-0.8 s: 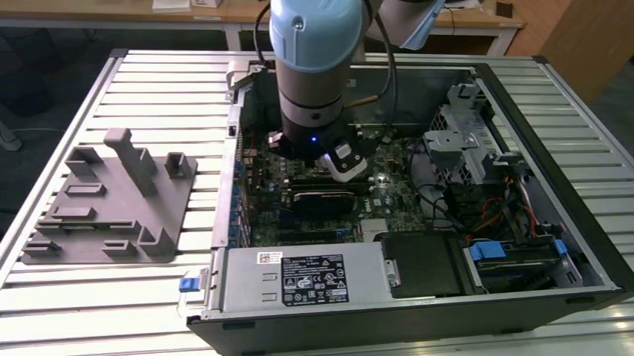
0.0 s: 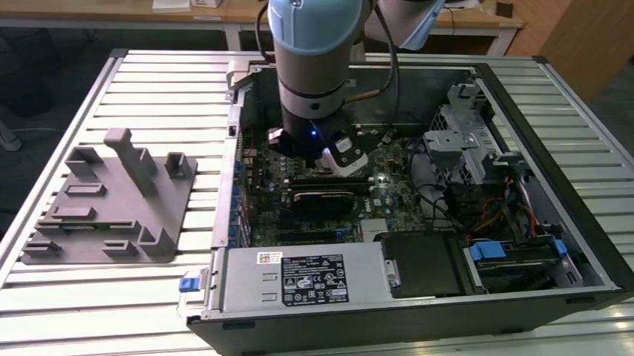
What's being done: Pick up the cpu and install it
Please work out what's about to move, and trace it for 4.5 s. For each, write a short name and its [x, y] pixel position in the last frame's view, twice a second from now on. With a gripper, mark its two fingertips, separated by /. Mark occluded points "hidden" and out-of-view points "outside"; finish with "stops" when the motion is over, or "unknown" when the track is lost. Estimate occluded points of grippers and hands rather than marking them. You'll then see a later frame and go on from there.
gripper: [310, 162]/[309, 162] [311, 164]/[310, 164] [313, 164]/[313, 164] [315, 165]/[315, 165] [317, 166]/[316, 166] [319, 165]/[318, 165] [321, 164]/[321, 164] [325, 162]/[325, 162] [331, 161]/[331, 161] [335, 158]/[335, 158]

